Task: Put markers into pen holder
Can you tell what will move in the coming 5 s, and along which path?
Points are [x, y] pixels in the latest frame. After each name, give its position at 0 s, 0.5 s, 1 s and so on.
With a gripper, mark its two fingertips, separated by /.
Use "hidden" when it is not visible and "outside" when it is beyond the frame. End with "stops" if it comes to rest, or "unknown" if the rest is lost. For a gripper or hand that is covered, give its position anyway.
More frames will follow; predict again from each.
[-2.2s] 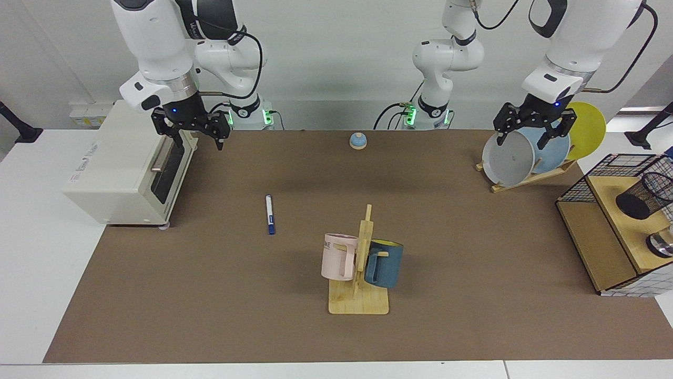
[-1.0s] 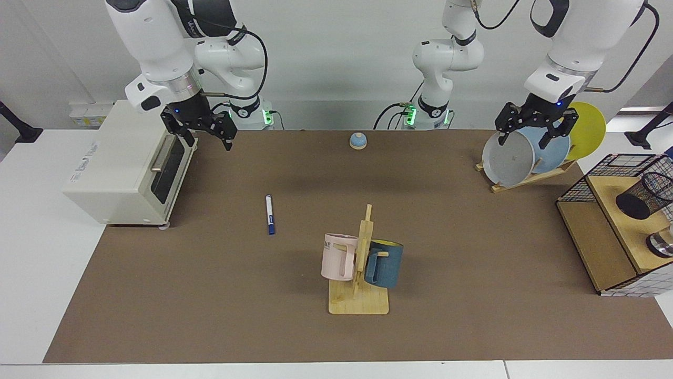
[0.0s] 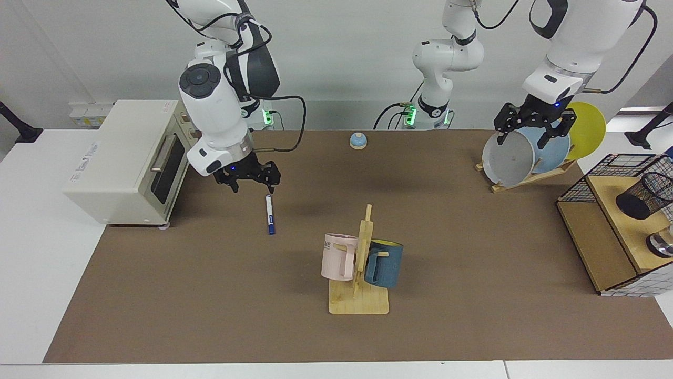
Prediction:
white marker with blue cap: [270, 215] [270, 215] [270, 215] [270, 215] [270, 215] [270, 215] [267, 214] [268, 204] [295, 184] [319, 170] [340, 157]
robot's left gripper: [501, 143]/[539, 147] [500, 143]/[537, 146] [499, 143]/[536, 147] [498, 144]/[535, 147] [497, 144]/[534, 148] [497, 144]/[533, 148] [496, 144]/[533, 148] [497, 144]/[533, 148] [493, 146]/[530, 150] [484, 144]/[522, 155] [463, 134]/[495, 156]
robot's right gripper: [239, 191]/[272, 192] [250, 210]/[280, 210] [257, 223]/[286, 222] [254, 227]/[282, 227] [259, 228]/[277, 228] [263, 227]/[275, 227] [266, 227]/[271, 227] [264, 216]/[269, 216] [289, 193]/[295, 194] [303, 180]/[308, 181] [329, 166]/[334, 168]

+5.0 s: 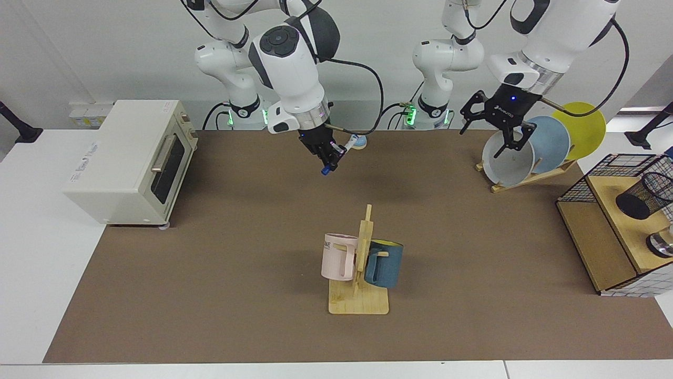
white marker with blue cap: [340, 157] [360, 152] [367, 150] [370, 148] [370, 149] [370, 149] [375, 151] [397, 159] [440, 167] [499, 169] [558, 160]
robot's left gripper: [463, 135]/[495, 156] [421, 124]/[445, 149] [387, 122]/[406, 147] [376, 128]/[392, 152] [378, 139]/[384, 149] [380, 143]/[383, 147] [383, 144]/[386, 149] [406, 151]/[410, 156] [447, 159]/[452, 163] [512, 157]/[516, 161] [576, 144]/[581, 149]
robot's right gripper: [329, 166]/[333, 168] [349, 160]/[352, 163] [355, 158]/[358, 161] [357, 157]/[360, 160] [357, 157]/[360, 160] [357, 157]/[360, 161] [342, 146]/[362, 163] [271, 145]/[304, 148] [221, 155]/[257, 154] [205, 148]/[243, 148] [197, 142]/[234, 140]

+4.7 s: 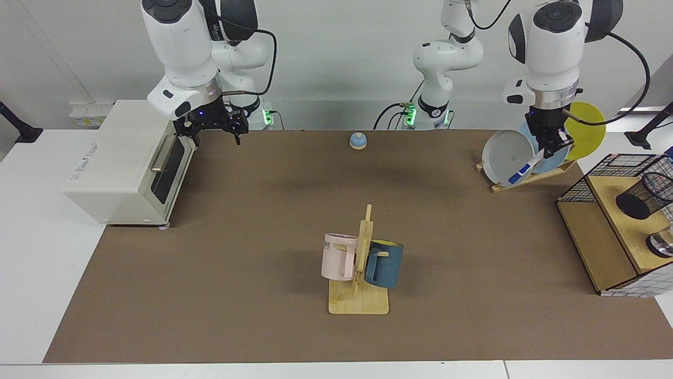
white marker with blue cap: [528, 166] [586, 155] [651, 164] [665, 173] [667, 182] [664, 185] [652, 195] stops
robot's left gripper: [543, 152]/[548, 157] [610, 139]/[614, 144] outside outside outside outside outside [641, 156]/[664, 181] [564, 161]/[605, 178] [508, 168]/[548, 172] [497, 163]/[535, 164]
robot's right gripper: [200, 144]/[237, 142] [200, 142]/[237, 141] [187, 143]/[223, 144] stops

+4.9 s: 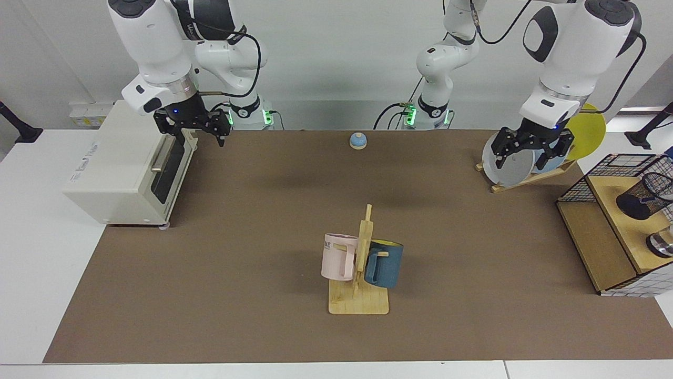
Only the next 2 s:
robot's left gripper: [499, 166]/[537, 167] [492, 153]/[531, 153] stops

